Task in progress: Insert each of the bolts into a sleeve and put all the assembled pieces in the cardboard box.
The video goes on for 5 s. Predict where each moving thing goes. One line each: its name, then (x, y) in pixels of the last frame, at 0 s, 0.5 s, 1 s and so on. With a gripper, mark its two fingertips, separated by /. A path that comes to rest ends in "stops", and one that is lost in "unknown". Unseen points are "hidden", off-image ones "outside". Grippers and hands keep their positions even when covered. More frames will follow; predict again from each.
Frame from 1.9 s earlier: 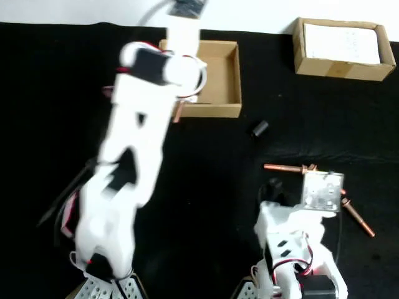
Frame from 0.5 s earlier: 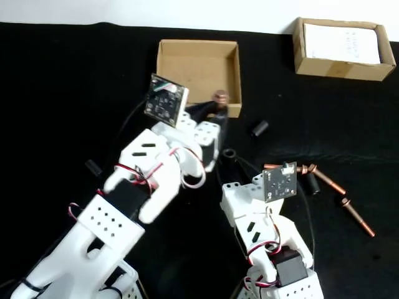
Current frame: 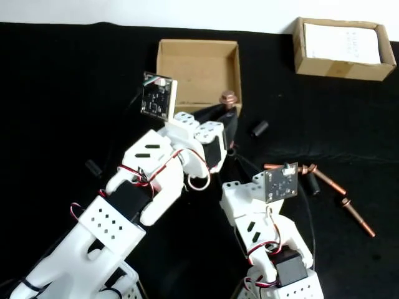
copper bolt: (230, 121) (231, 128) (230, 143) (229, 156) (232, 142) (236, 109) (241, 77) (225, 75) (209, 74) (204, 85) (198, 95)
black sleeve: (229, 158) (229, 158) (229, 158) (229, 158) (231, 138) (236, 105) (240, 72) hidden hidden (196, 88) (194, 94)
left gripper: (224, 106)/(234, 110) (224, 114)/(234, 117) (224, 132)/(234, 135) (221, 149)/(240, 160) (183, 157)/(208, 167) (123, 160)/(147, 159) (64, 163)/(87, 151) (65, 168)/(82, 158) (65, 172)/(77, 165) (66, 173)/(78, 166) (69, 172)/(81, 165)
right gripper: (223, 159)/(236, 156) (223, 159)/(236, 156) (223, 159)/(236, 156) (223, 159)/(236, 156) (225, 140)/(238, 137) (230, 107)/(242, 103) (234, 75)/(246, 70) (218, 76)/(229, 70) (201, 77)/(212, 70) (279, 68)/(298, 66) (353, 122)/(371, 125)

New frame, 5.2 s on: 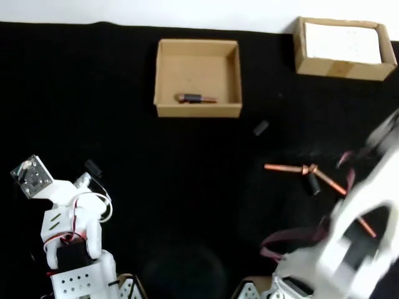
copper bolt: (358, 217) (358, 217) (358, 217) hidden hidden (358, 217) (358, 217) (358, 219) (357, 221) hidden (264, 172)
left gripper: (71, 171)/(84, 164) (77, 171)/(89, 166) (83, 172)/(94, 168) stops
right gripper: (382, 161)/(397, 165) (359, 181)/(374, 185) (336, 201)/(351, 206) (344, 205)/(359, 205) (351, 209)/(368, 204) (357, 215)/(375, 206) (349, 217)/(367, 208) (349, 219)/(363, 212) (351, 215)/(360, 211) (320, 191)/(330, 188) (259, 171)/(269, 168)

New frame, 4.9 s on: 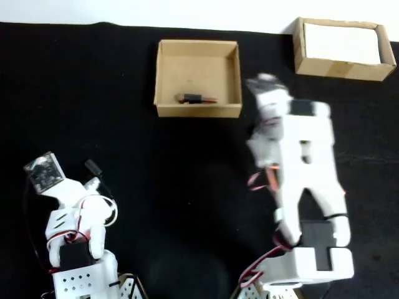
copper bolt: (269, 171) (244, 179) (239, 181) stops
black sleeve: (260, 128) hidden hidden hidden (264, 136) (262, 138) (259, 143) (257, 143) (257, 143) hidden hidden
right gripper: (264, 169)/(274, 167) (236, 179)/(250, 172) (250, 149)/(269, 142) (257, 138)/(276, 138) (259, 135)/(277, 142) (258, 133)/(272, 146) (257, 135)/(271, 148) (253, 135)/(267, 148) (253, 136)/(267, 149) (254, 135)/(267, 148) (256, 135)/(266, 145)

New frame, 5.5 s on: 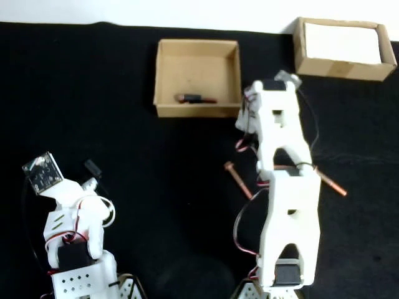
copper bolt: (239, 181) (239, 181) (239, 181) (239, 181) (239, 181) (239, 181) (241, 178) (244, 176) (246, 175) (245, 163) (237, 134)
black sleeve: hidden hidden hidden (291, 133) (291, 149) (325, 155) (345, 163) (347, 166) (345, 168) (336, 169) (317, 167)
left gripper: (80, 173)/(90, 168) (80, 173)/(90, 168) (83, 174)/(93, 170) (99, 172)/(111, 168) (130, 161)/(145, 159) (188, 169)/(206, 168) (221, 175)/(237, 169) (231, 174)/(245, 168) (237, 170)/(248, 167) (238, 156)/(247, 154) (231, 125)/(241, 125)
right gripper: (257, 134)/(266, 143) (270, 119)/(279, 128) (285, 109)/(297, 113) (285, 133)/(299, 134) (284, 149)/(298, 150) (318, 153)/(332, 157) (338, 160)/(352, 166) (340, 163)/(353, 169) (338, 165)/(351, 171) (330, 166)/(342, 172) (310, 165)/(324, 169)

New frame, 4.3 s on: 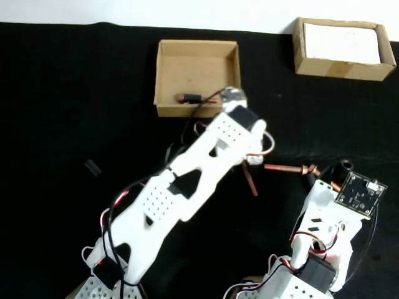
copper bolt: (248, 174) (240, 146) (232, 117) (221, 111) (205, 138) (244, 108) (272, 115) (281, 116) (280, 120) (276, 124) (272, 128)
black sleeve: (343, 169) (325, 168) (306, 166) (290, 160) (278, 148) (269, 135) (270, 135) hidden hidden hidden (270, 135)
left gripper: (241, 168)/(250, 166) (234, 138)/(243, 136) (227, 107)/(237, 107) (217, 99)/(226, 100) (201, 124)/(211, 127) (238, 93)/(250, 98) (267, 99)/(279, 110) (278, 100)/(290, 111) (277, 104)/(288, 115) (272, 109)/(283, 119) (268, 114)/(278, 124)
right gripper: (337, 166)/(350, 173) (318, 166)/(331, 170) (299, 165)/(312, 167) (283, 160)/(296, 161) (271, 148)/(285, 148) (262, 135)/(277, 135) stops

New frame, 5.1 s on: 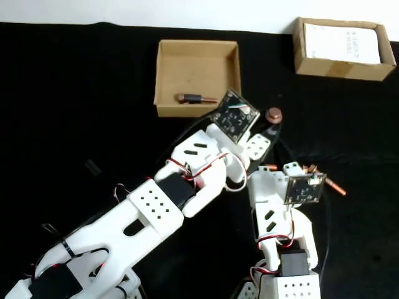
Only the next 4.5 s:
copper bolt: (271, 129) (268, 138) (270, 132) hidden (207, 85) (210, 80) (215, 71) (213, 73) (208, 93) (208, 93)
black sleeve: (270, 135) (269, 135) (271, 126) hidden (205, 83) (207, 76) (212, 69) (210, 72) (204, 92) (204, 92)
left gripper: (267, 115)/(277, 125) (223, 152)/(240, 172) (136, 142)/(148, 148) (109, 145)/(119, 147) (111, 164)/(121, 166) (112, 169)/(122, 171) (112, 169)/(122, 171) (113, 171)/(122, 173) (113, 181)/(123, 183) (109, 183)/(119, 184)
right gripper: (262, 135)/(277, 135) (262, 135)/(277, 135) (264, 126)/(279, 126) (230, 89)/(243, 84) (205, 84)/(216, 77) (197, 80)/(213, 68) (223, 104)/(240, 94) (277, 130)/(298, 130) (307, 169)/(324, 179) (319, 166)/(337, 174)

